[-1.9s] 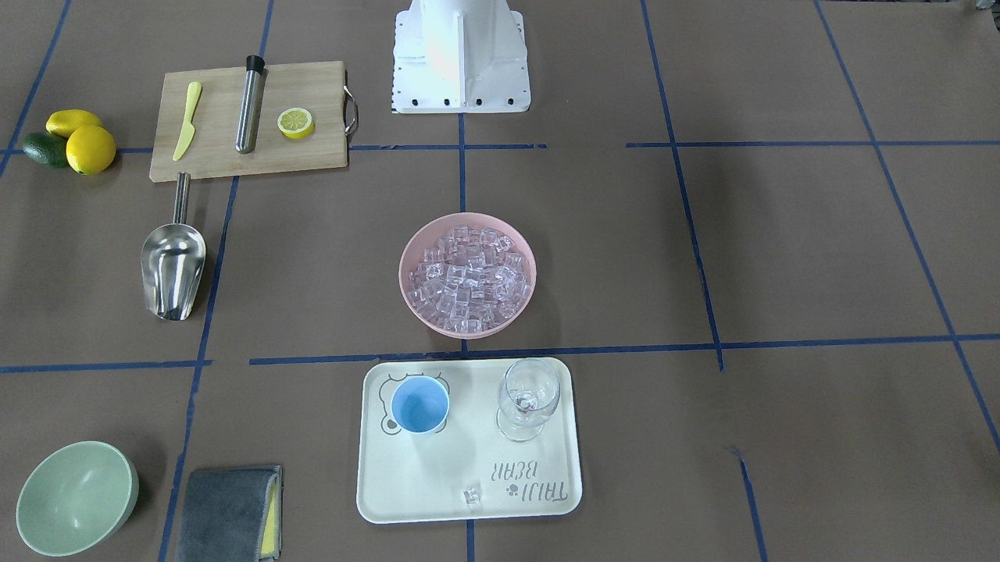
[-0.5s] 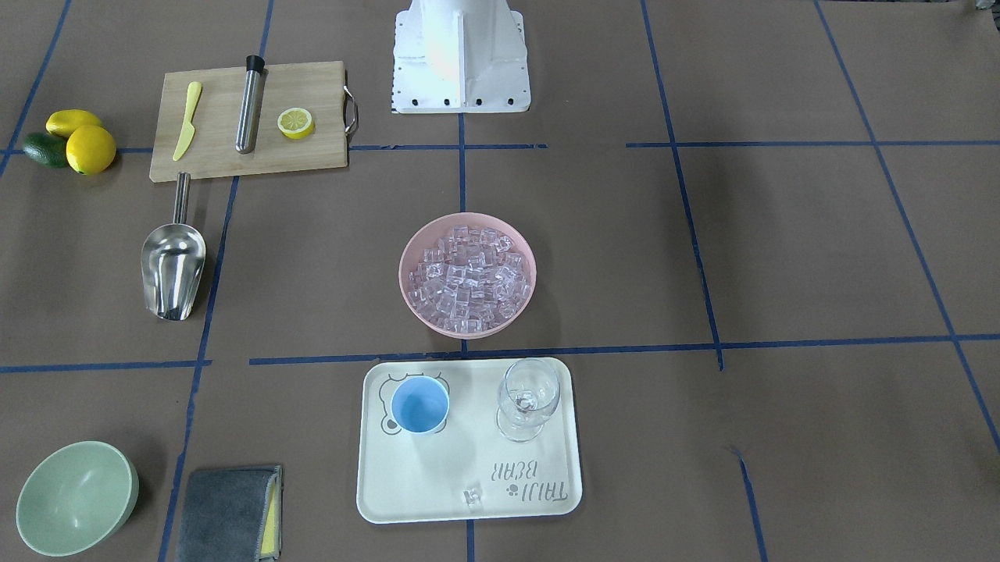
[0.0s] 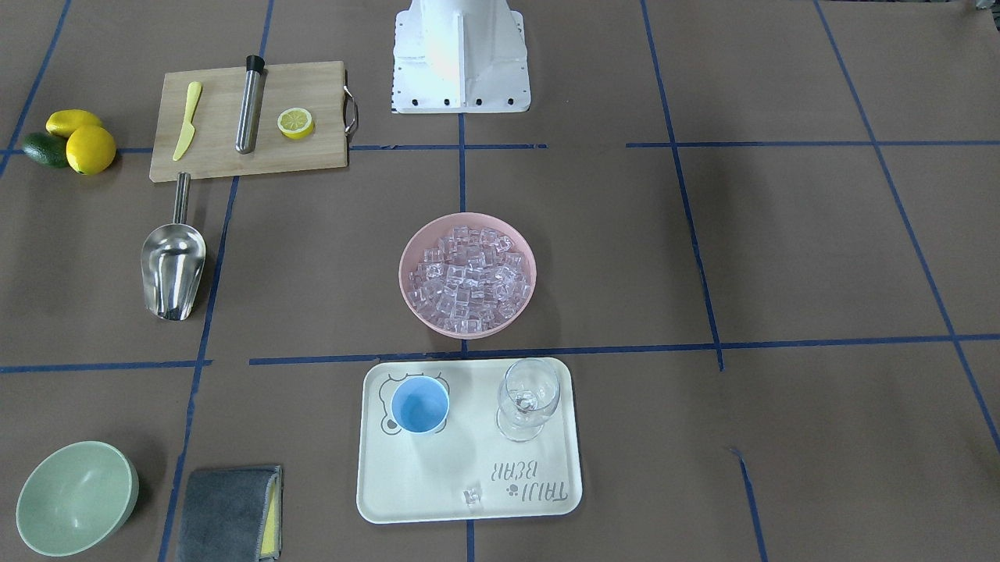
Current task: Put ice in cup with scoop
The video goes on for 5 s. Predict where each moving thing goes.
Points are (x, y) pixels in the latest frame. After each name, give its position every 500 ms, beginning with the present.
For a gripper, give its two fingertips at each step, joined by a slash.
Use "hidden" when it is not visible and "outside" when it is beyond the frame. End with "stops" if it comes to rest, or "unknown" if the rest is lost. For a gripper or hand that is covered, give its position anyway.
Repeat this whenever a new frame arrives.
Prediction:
robot's left gripper: outside outside outside outside (968, 329)/(904, 286) (728, 322)/(694, 272) (630, 314)/(613, 266) (600, 322)/(587, 273) (567, 319)/(556, 270) (538, 305)/(531, 257) (535, 307)/(527, 259)
robot's right gripper: outside outside outside outside outside outside outside outside outside (29, 226)/outside (108, 210)/(41, 218)

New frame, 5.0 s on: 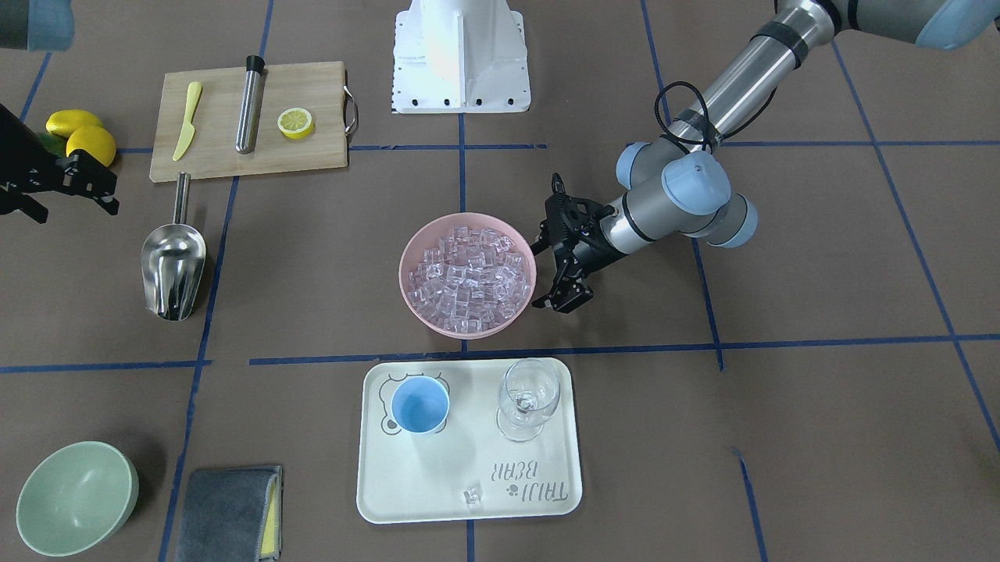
metal scoop: (173, 261) (173, 261) (173, 261) (174, 260) (175, 258) (191, 256) (250, 246) (312, 233) (347, 221) (383, 208) (404, 211)
robot's right gripper: (114, 210)/(48, 217) (177, 201)/(120, 204) (203, 200)/(152, 203) (208, 205)/(177, 207) (198, 203)/(185, 204) (205, 201)/(192, 203) (245, 196)/(232, 201) (278, 184)/(265, 192) (302, 165)/(290, 173) (324, 154)/(313, 162) (344, 158)/(334, 167)

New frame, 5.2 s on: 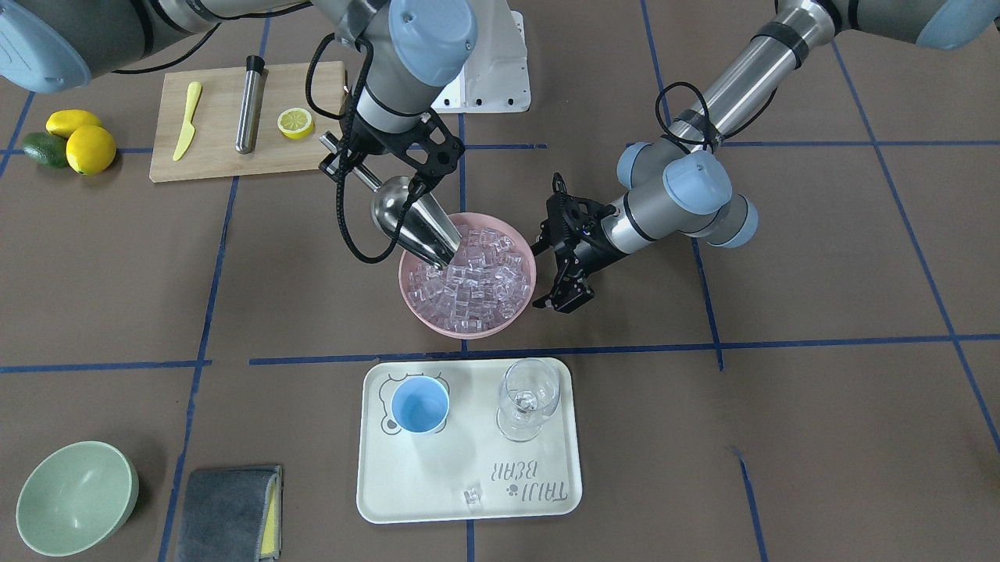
metal scoop: (409, 214) (419, 220) (428, 225) (438, 231) (445, 241) (452, 252) (454, 259) (442, 260) (430, 260) (415, 267) (390, 289)
clear ice cubes: (475, 276) (475, 276) (475, 276) (475, 276) (480, 277) (485, 279) (485, 280) (470, 280) (455, 281) (437, 288) (414, 312)
robot's right gripper: (349, 163)/(340, 172) (358, 160)/(348, 169) (367, 161)/(357, 170) (383, 177)/(374, 186) (394, 191)/(386, 201) (403, 210)/(395, 219) (403, 223)/(396, 232) (386, 217)/(378, 226) (379, 221)/(371, 231) (352, 226)/(342, 236) (322, 248)/(310, 257)

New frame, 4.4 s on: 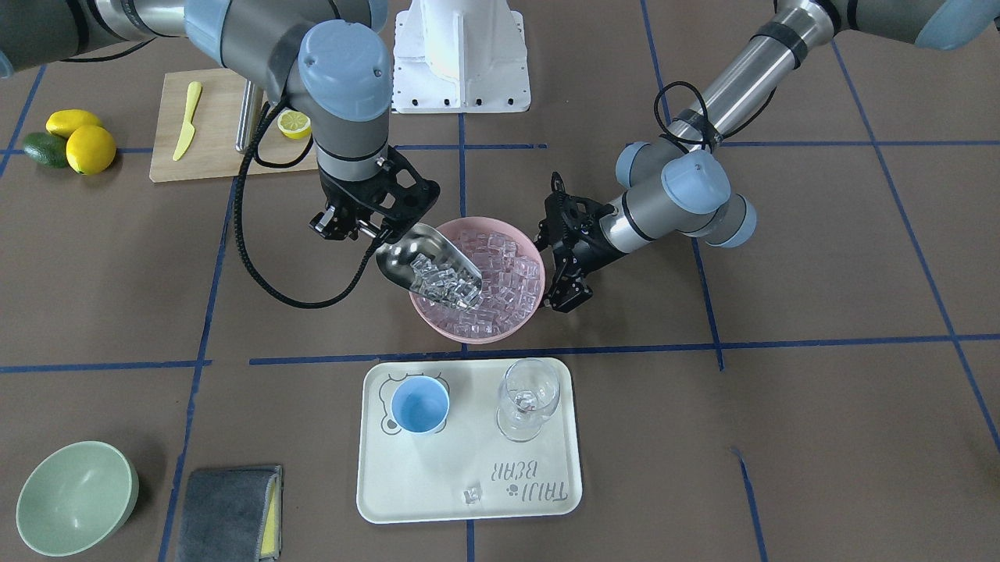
metal scoop: (422, 261) (397, 283) (372, 305) (347, 326) (345, 321) (344, 315) (346, 315) (321, 314) (265, 311) (195, 276) (154, 245)
clear ice cubes: (444, 281) (421, 305) (398, 329) (375, 353) (399, 383) (420, 411) stops
robot's right gripper: (362, 225)/(353, 234) (328, 235)/(316, 244) (301, 270)/(288, 279) (282, 255)/(270, 265) (278, 244)/(265, 254) (278, 241)/(265, 252) (279, 241)/(266, 251) (278, 239)/(264, 250) (253, 235)/(235, 242) (199, 180)/(180, 182) (184, 167)/(167, 167)

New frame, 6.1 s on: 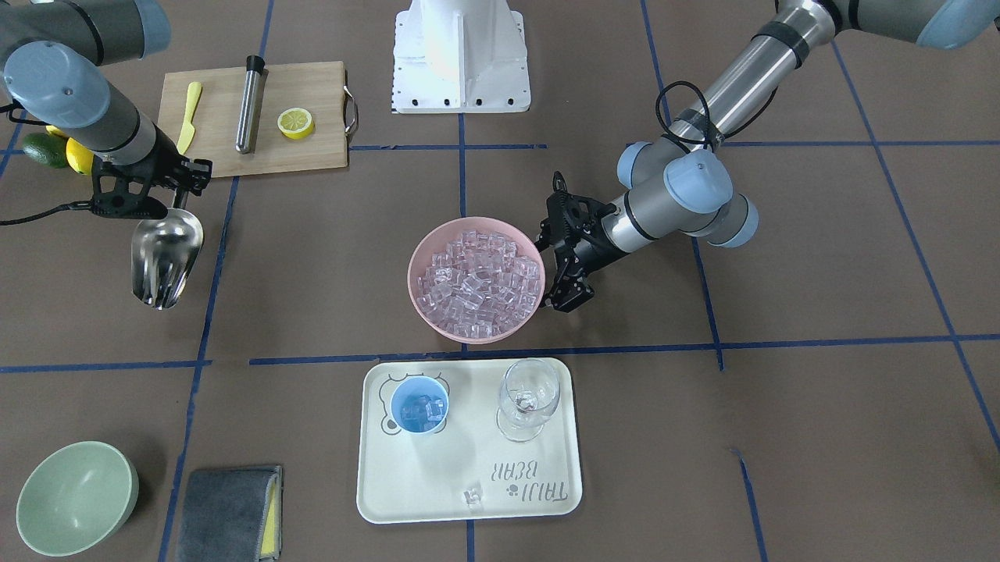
metal scoop: (167, 247) (177, 248) (182, 247) stops
robot's left gripper: (535, 306)/(527, 259) (535, 306)/(527, 259) (535, 306)/(527, 259) (535, 306)/(527, 259) (535, 306)/(527, 259) (537, 306)/(529, 259) (546, 306)/(537, 258) (590, 318)/(575, 270) (678, 343)/(651, 294) (850, 354)/(797, 306) outside/(982, 290)
robot's right gripper: (199, 189)/(186, 189) (207, 193)/(194, 192) (213, 191)/(201, 190) (218, 192)/(191, 190) (225, 193)/(188, 191) (207, 203)/(148, 202) (125, 225)/(57, 236) outside outside outside outside

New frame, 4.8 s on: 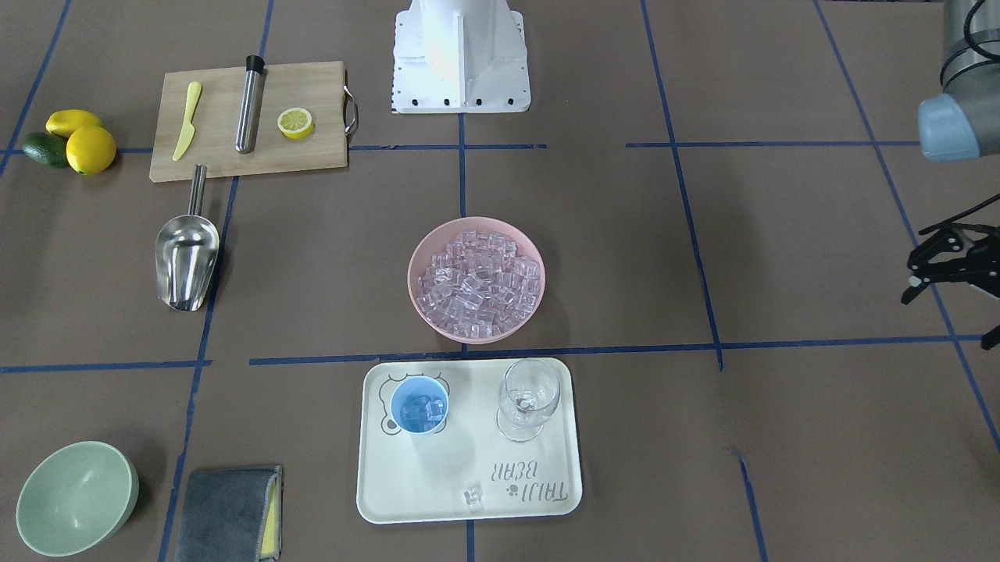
robot's left gripper: (972, 338)/(901, 298) outside outside outside outside stops

